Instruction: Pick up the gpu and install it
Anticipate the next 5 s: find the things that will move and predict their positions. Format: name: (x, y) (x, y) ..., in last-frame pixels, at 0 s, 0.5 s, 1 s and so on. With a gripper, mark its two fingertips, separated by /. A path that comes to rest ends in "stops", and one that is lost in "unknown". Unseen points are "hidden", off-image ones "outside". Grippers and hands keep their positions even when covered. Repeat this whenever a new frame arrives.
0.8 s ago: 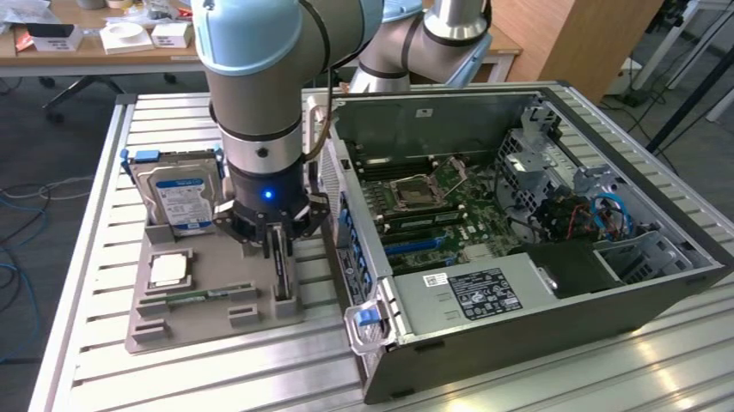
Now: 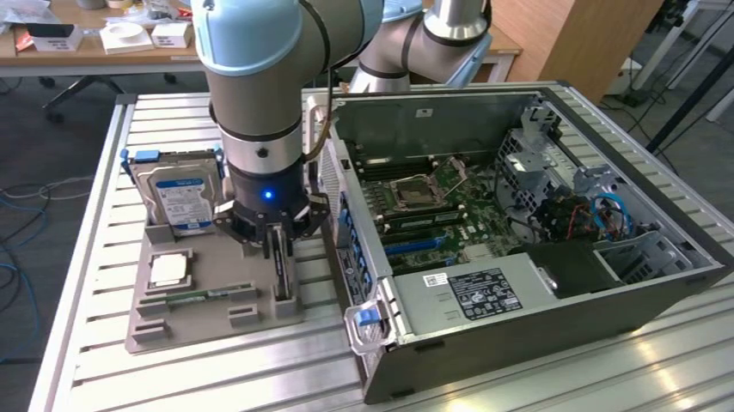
graphics card: (279, 255) (279, 255) (279, 255) (279, 255) (279, 254) (279, 253) (279, 253) (279, 252) (278, 246) (277, 240) (275, 231)
gripper: (288, 253)/(268, 255) (288, 253)/(268, 255) (284, 253)/(272, 255) (284, 253)/(272, 255) (284, 253)/(272, 255) (284, 253)/(272, 255) (284, 253)/(272, 255) (284, 251)/(271, 253) (284, 246)/(271, 248) (283, 239)/(270, 241) (283, 230)/(269, 232)

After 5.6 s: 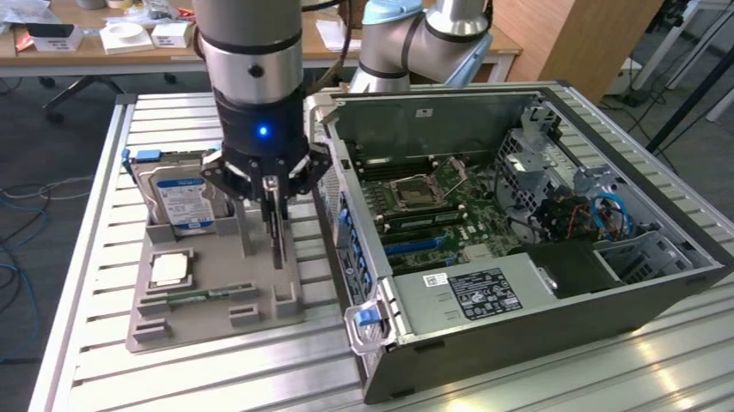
graphics card: (274, 217) (273, 204) (272, 189) (271, 173) (269, 155) (268, 138) (267, 125) (266, 115) (273, 111) (284, 110) (305, 109)
gripper: (281, 216)/(267, 217) (280, 203)/(266, 204) (279, 189)/(264, 190) (278, 174)/(263, 175) (277, 158)/(261, 159) (276, 140)/(259, 141) (275, 125)/(257, 126) (274, 116)/(256, 117) (276, 115)/(258, 116) (290, 115)/(272, 115) (309, 113)/(292, 114)

